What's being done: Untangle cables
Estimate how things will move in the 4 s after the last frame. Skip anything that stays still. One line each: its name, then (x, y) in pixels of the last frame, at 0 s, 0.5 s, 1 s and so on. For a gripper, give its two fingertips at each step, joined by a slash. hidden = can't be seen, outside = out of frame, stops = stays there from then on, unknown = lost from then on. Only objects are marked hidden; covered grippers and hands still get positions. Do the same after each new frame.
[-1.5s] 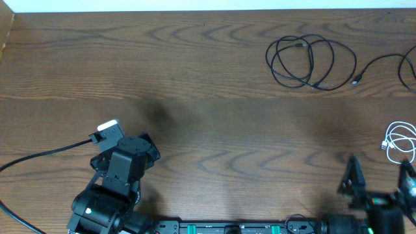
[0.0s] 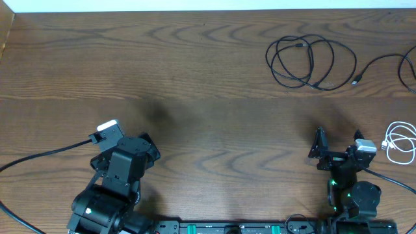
robot's left gripper: (113, 150)/(145, 135) (110, 151)/(141, 135) (105, 166)/(131, 150) (111, 141)/(142, 134) (120, 131)/(152, 128) (131, 131)/(163, 134) stops

